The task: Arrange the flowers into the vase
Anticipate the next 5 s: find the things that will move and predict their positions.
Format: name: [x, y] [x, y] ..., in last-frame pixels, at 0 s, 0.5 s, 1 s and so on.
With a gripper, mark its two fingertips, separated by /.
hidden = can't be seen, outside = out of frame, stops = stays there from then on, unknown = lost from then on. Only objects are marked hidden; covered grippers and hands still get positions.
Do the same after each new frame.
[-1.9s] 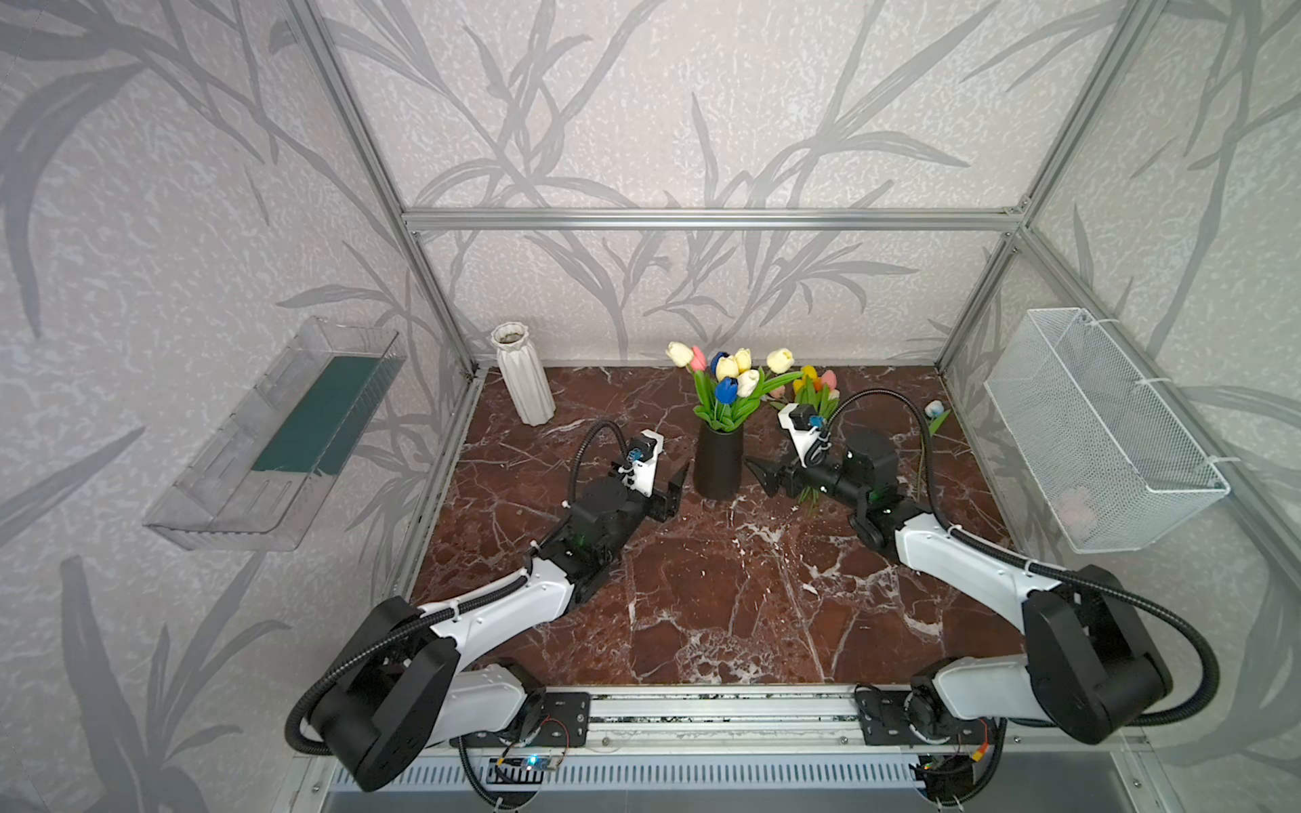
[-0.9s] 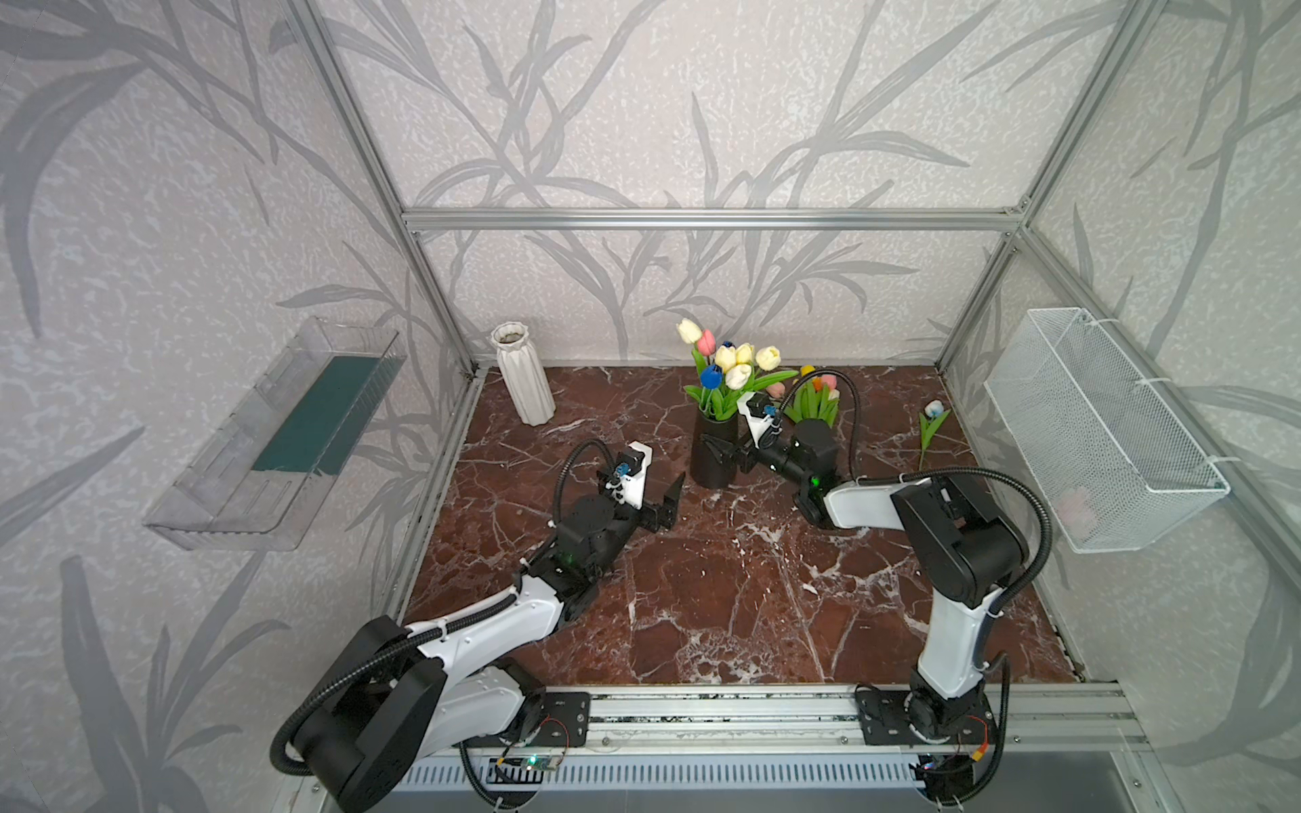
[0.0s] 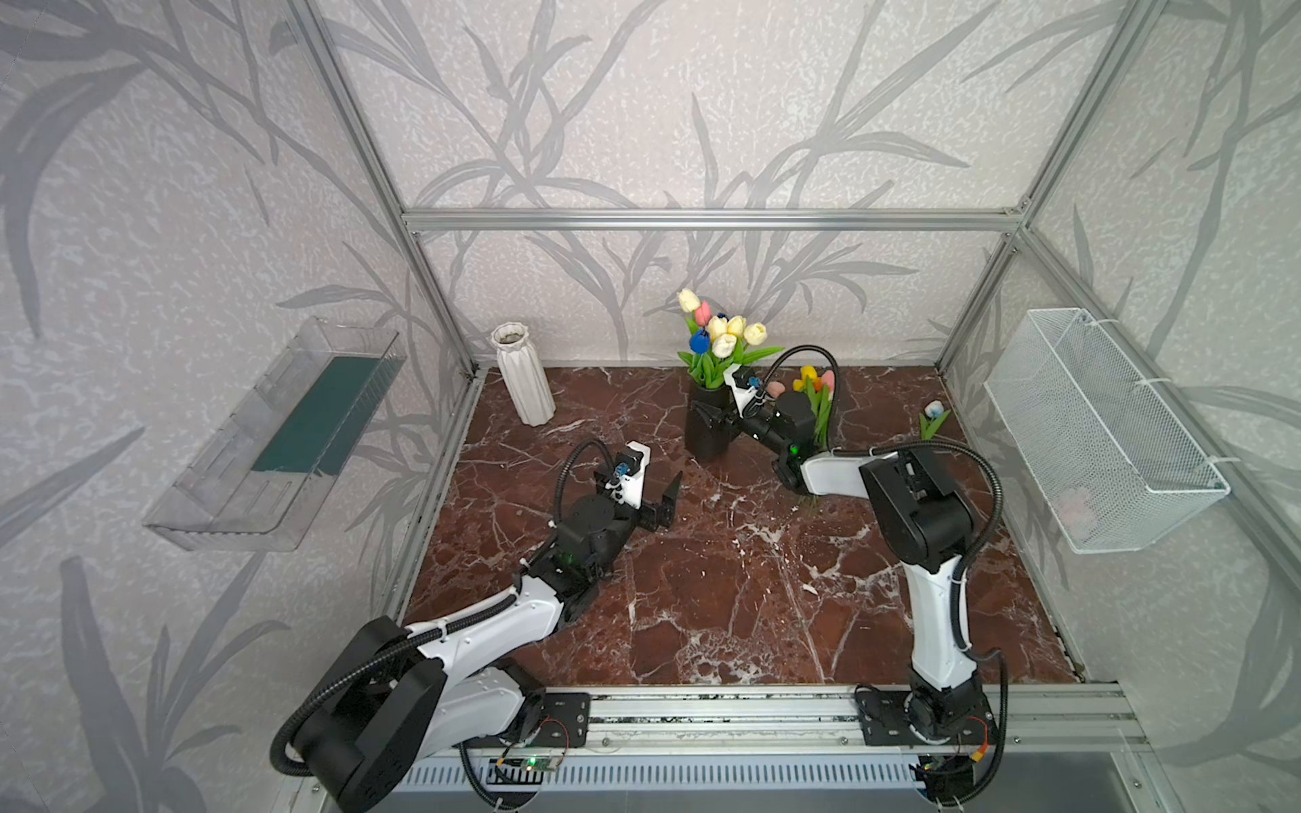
black vase with mixed tulips: [718, 374] [716, 325] stops
white ribbed vase: [522, 374] [522, 374] [522, 374] [522, 374] [523, 373] [524, 372] [524, 372] [565, 396] [673, 457] [718, 484] [720, 480]
robot's left gripper: [634, 454]/[680, 473] [626, 453]/[673, 472] [626, 451]/[673, 469] [587, 409]/[640, 419] [471, 364]/[523, 354] [490, 356]/[537, 351] [502, 351]/[539, 349] [517, 363]/[553, 363] [673, 430]/[708, 448] [713, 454]/[746, 480] [716, 452]/[749, 477]
robot's right gripper: [695, 399]/[720, 377] [692, 348]/[718, 330] [688, 351]/[719, 329] [708, 382]/[741, 359] [717, 427]/[753, 392] [714, 462]/[745, 423] [727, 467]/[759, 425] [752, 456]/[796, 425] [823, 402]/[858, 402] [834, 426]/[850, 429] [806, 438]/[828, 442]

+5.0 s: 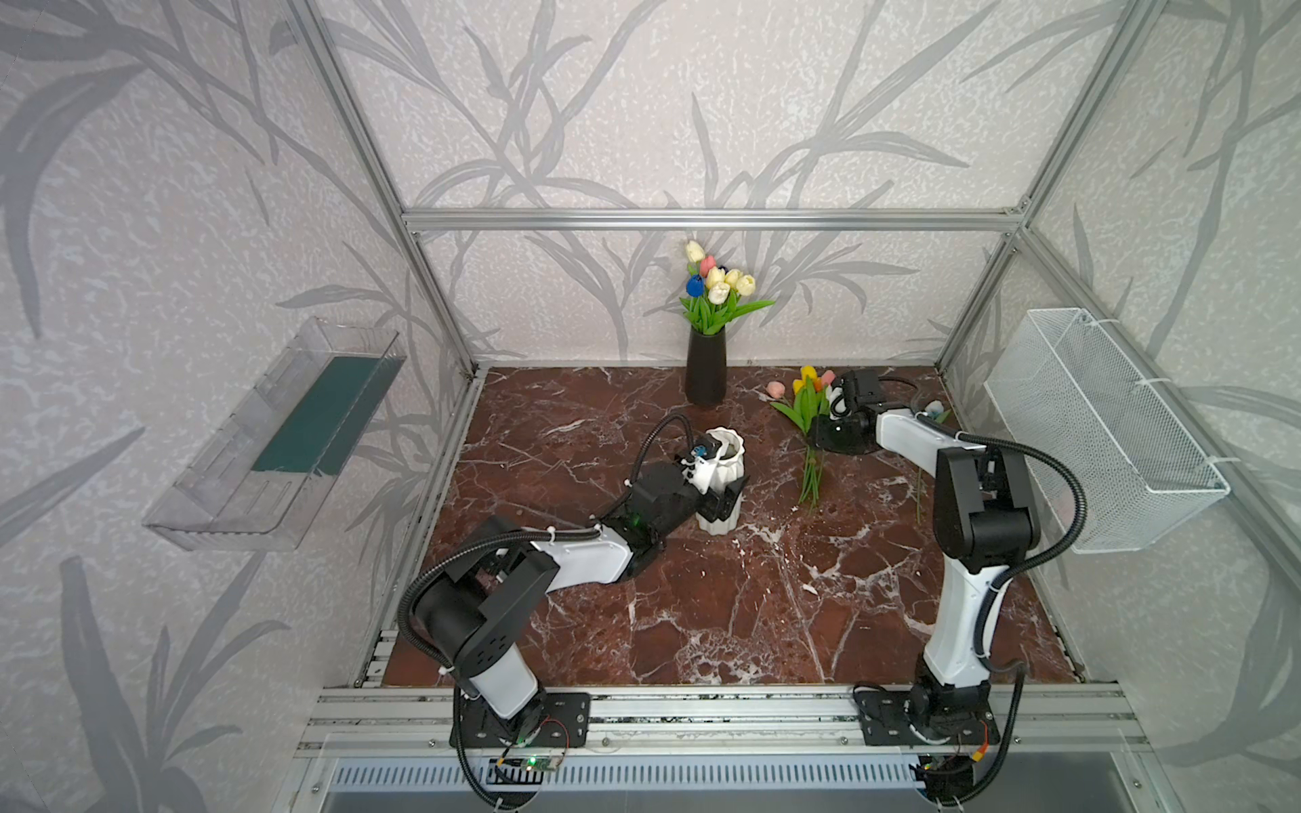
bunch of yellow and pink tulips: [809, 427] [809, 427] [811, 429] [819, 414] [817, 374] [778, 345] [741, 343] [722, 358] [702, 369] stops
robot's left gripper: [716, 452]/[749, 477] [712, 439]/[751, 468] [702, 432]/[744, 463] [693, 435]/[736, 465] [676, 433]/[724, 463] [644, 421]/[699, 446] [631, 428]/[687, 449] [632, 430]/[687, 451] [635, 433]/[689, 454] [640, 428]/[693, 451] [642, 389]/[688, 413]
robot's right gripper: [806, 438]/[828, 442] [800, 447]/[816, 449] [810, 455]/[817, 456] [820, 443]/[824, 444] [819, 415]/[822, 415] [763, 396]/[766, 394] [729, 395]/[732, 392] [724, 401]/[726, 398] [709, 416]/[711, 413] [710, 407]/[713, 404] [711, 405]/[713, 402]

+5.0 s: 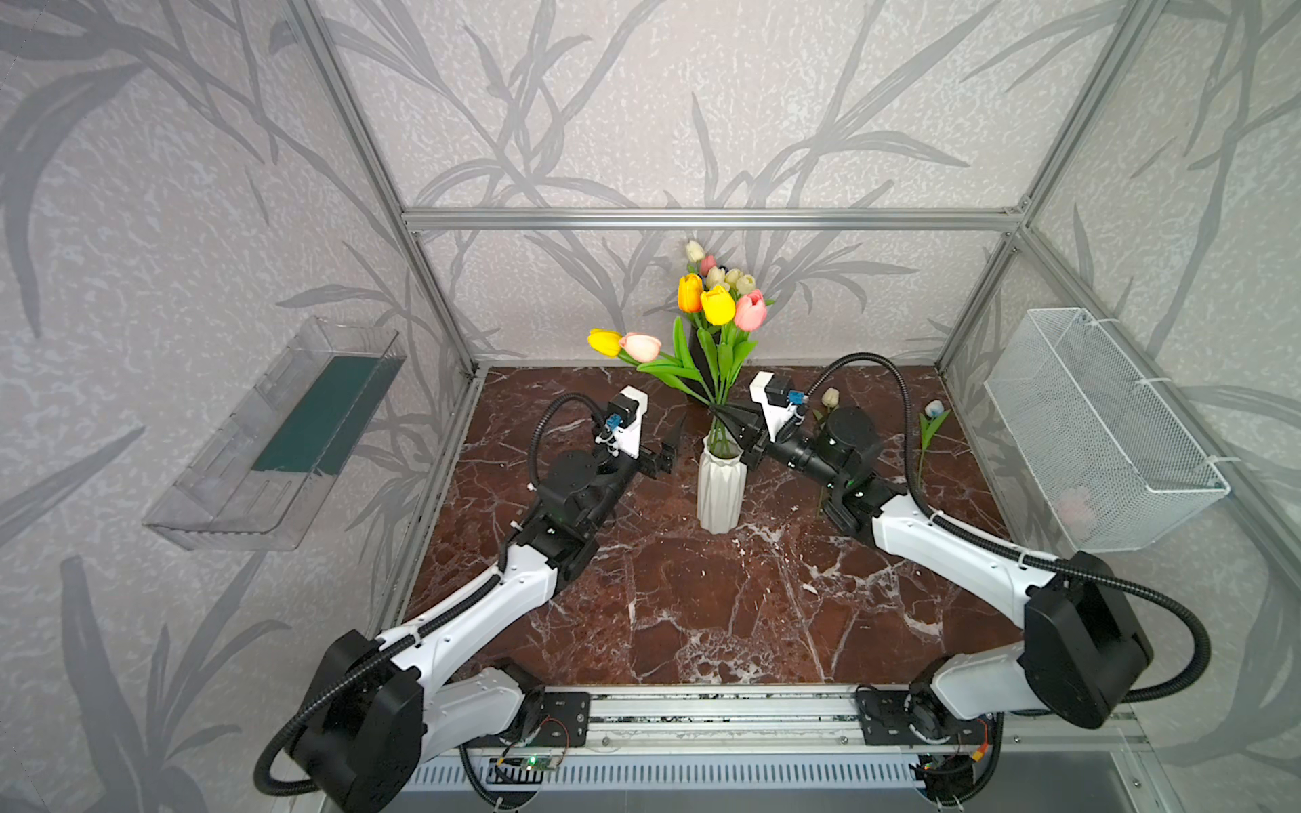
bunch of yellow and pink tulips: [703, 362] [705, 362] [713, 362] [715, 359] [718, 362] [722, 367] [728, 374] [730, 389] [730, 408] [729, 419] [727, 428]
robot's left gripper: [641, 392]/[688, 416] [681, 376]/[698, 388] [698, 379]/[700, 381] [702, 374]/[705, 376] [706, 376]/[709, 378] [711, 379]/[713, 381] [718, 388]/[720, 390] [722, 398]/[725, 401] [723, 403]/[729, 409] [695, 414]/[722, 435] [639, 413]/[683, 437]
robot's right gripper: [711, 405]/[713, 403] [711, 408]/[713, 405] [713, 404]/[715, 401] [711, 399]/[713, 396] [710, 402]/[712, 399] [713, 405]/[716, 403] [717, 417]/[719, 414] [716, 427]/[718, 425] [725, 450]/[744, 426] [747, 467]/[771, 442] [821, 397]/[854, 393]

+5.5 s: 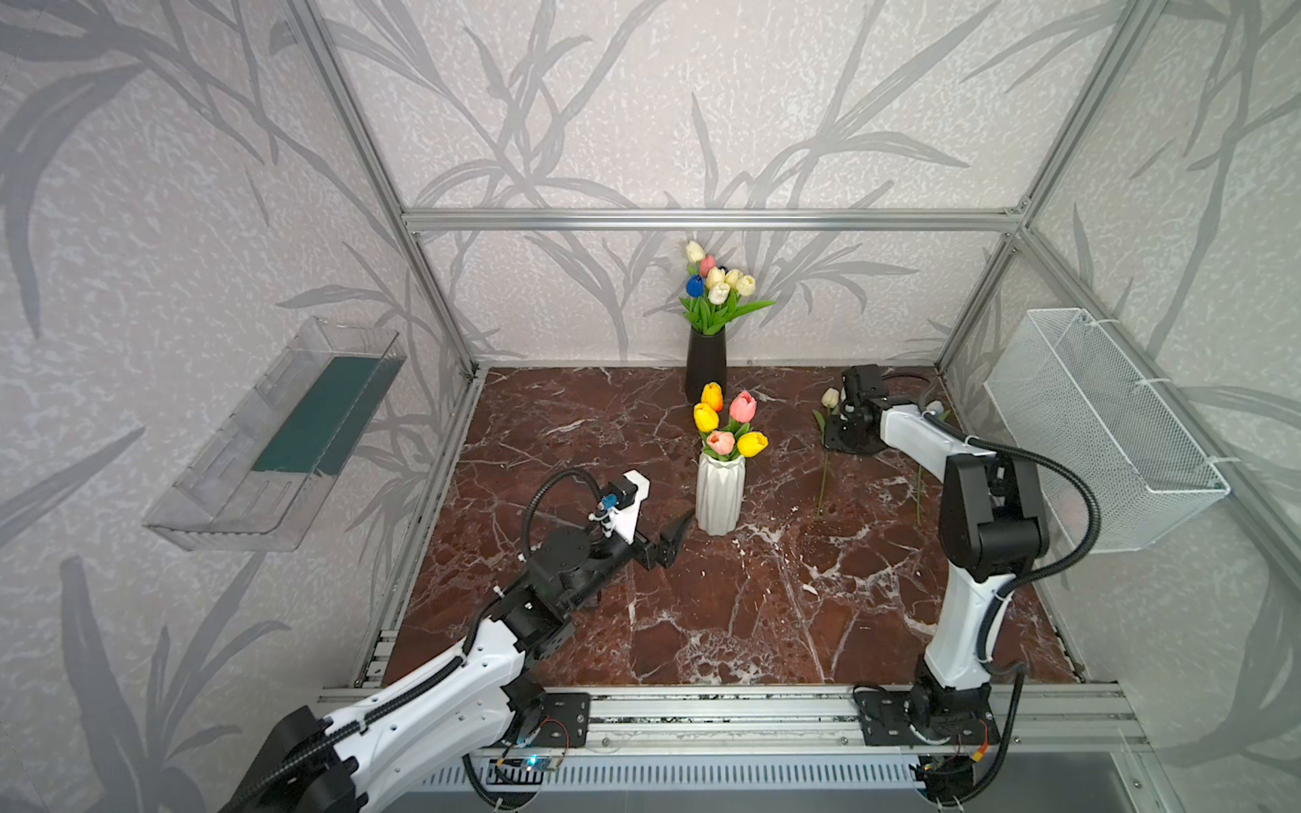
single white tulip: [825, 447] [825, 447] [831, 453] [835, 402] [808, 372] [768, 380] [762, 386] [748, 413] [741, 423] stops
robot's right gripper: [826, 441]/[848, 444] [822, 459]/[836, 461] [830, 461]/[831, 461] [837, 406]/[838, 405] [763, 421]/[764, 420] [755, 401]/[755, 400] [751, 403]/[752, 402] [744, 424]/[744, 423] [737, 433]/[738, 433] [725, 440]/[726, 438] [735, 435]/[736, 434]

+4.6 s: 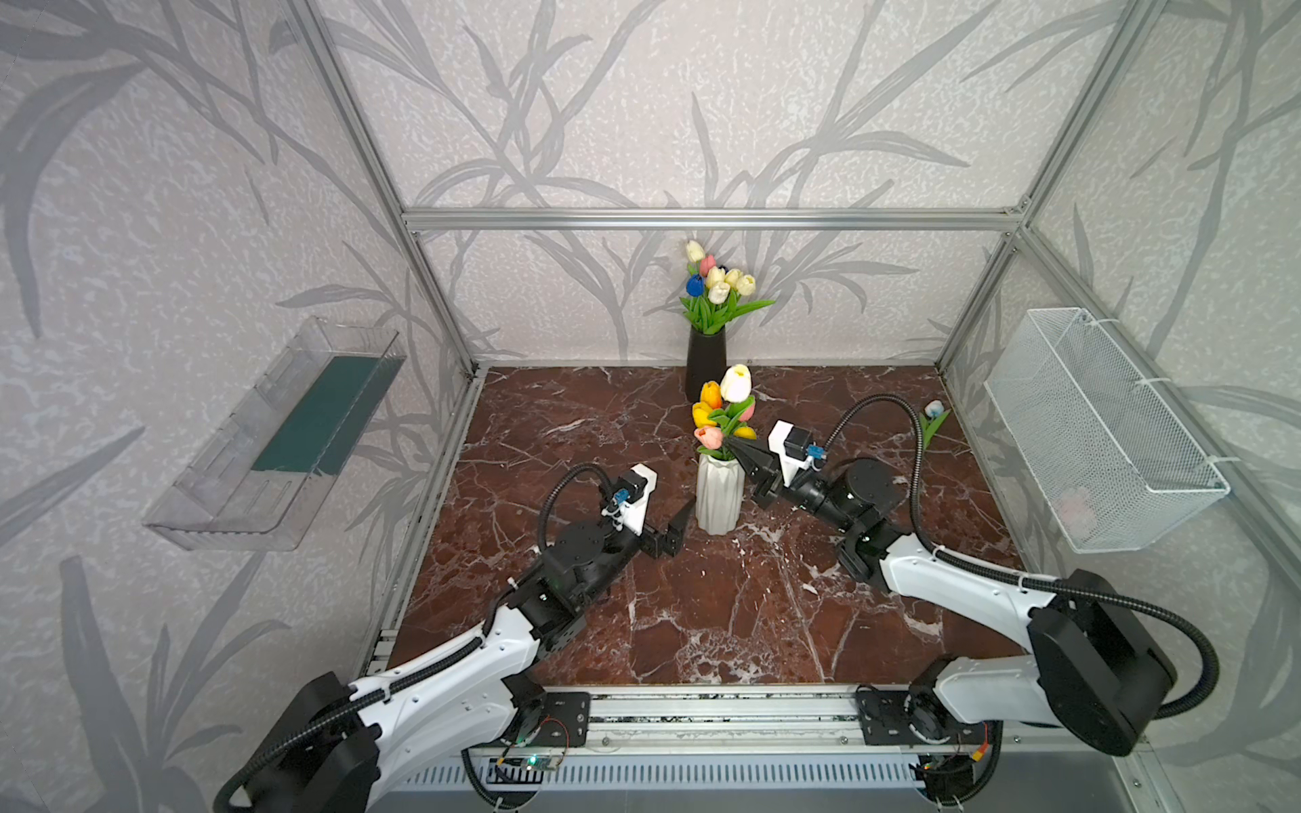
single white tulip: [728, 433] [734, 424] [735, 414] [721, 422] [737, 406] [746, 395] [734, 377] [723, 358] [716, 348] stops
robot's right gripper: [725, 440]/[727, 438] [739, 432]/[739, 432] [734, 425]/[735, 424] [723, 435]/[723, 434] [737, 423]/[738, 422] [746, 412]/[746, 411] [733, 420]/[733, 419] [773, 418]/[779, 412] [893, 438]/[920, 445] [763, 347]/[788, 336] [716, 368]/[734, 358]

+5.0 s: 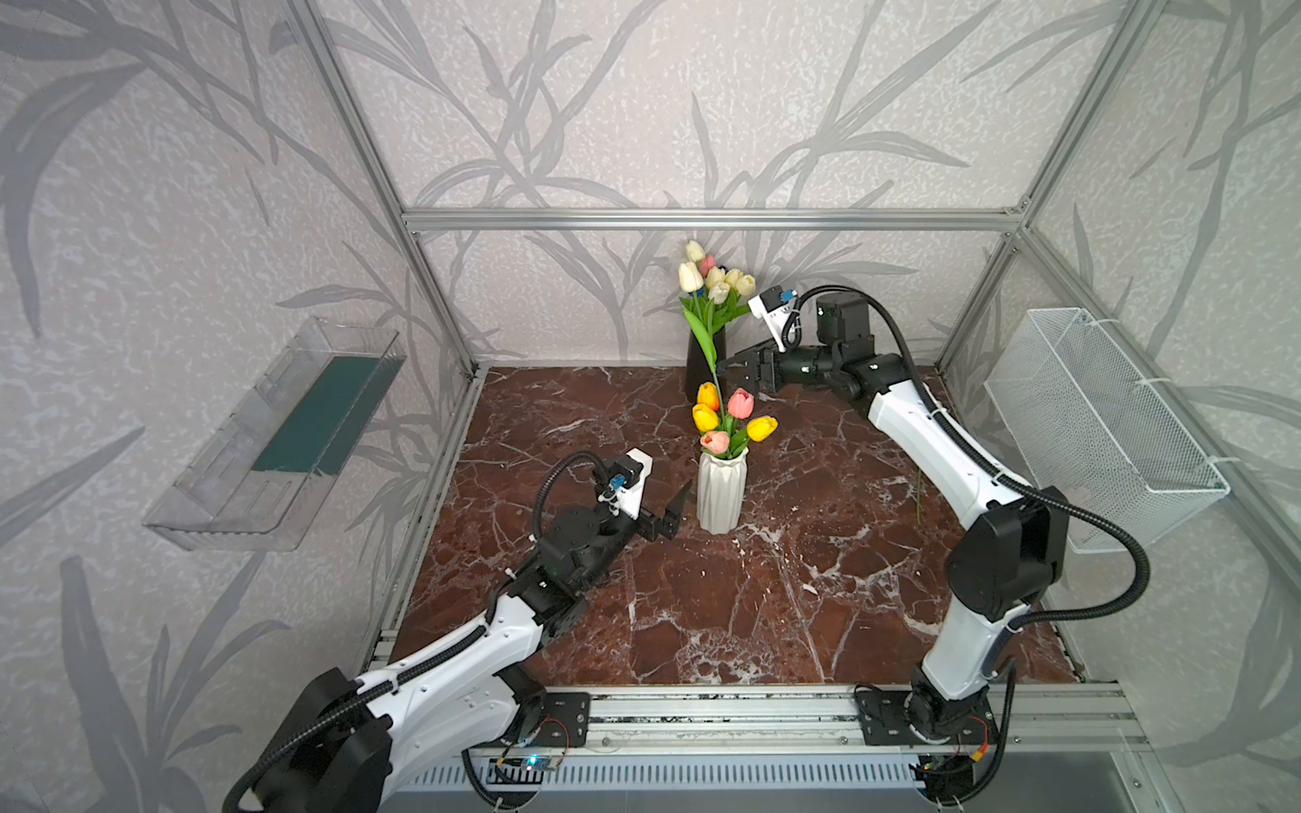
single white tulip: [709, 352] [711, 350] [712, 350] [712, 348] [729, 322] [775, 314] [783, 329] [791, 350] [796, 358] [794, 354] [791, 343]
robot's left gripper: [641, 451]/[691, 482] [642, 451]/[691, 483] [643, 452]/[692, 483] [656, 444]/[704, 481] [692, 427]/[735, 465] [709, 406]/[750, 441] [721, 406]/[752, 432] [723, 407]/[744, 424] [722, 413]/[741, 430] [717, 410]/[737, 426] [710, 402]/[730, 418]
robot's right gripper: [716, 368]/[734, 358] [716, 356]/[731, 346] [702, 355]/[715, 346] [702, 360]/[704, 359] [716, 331]/[717, 329] [764, 325]/[765, 323] [768, 341]/[770, 340] [779, 359]/[780, 358] [779, 373]/[781, 371] [776, 366]/[777, 364] [768, 358]/[770, 356]

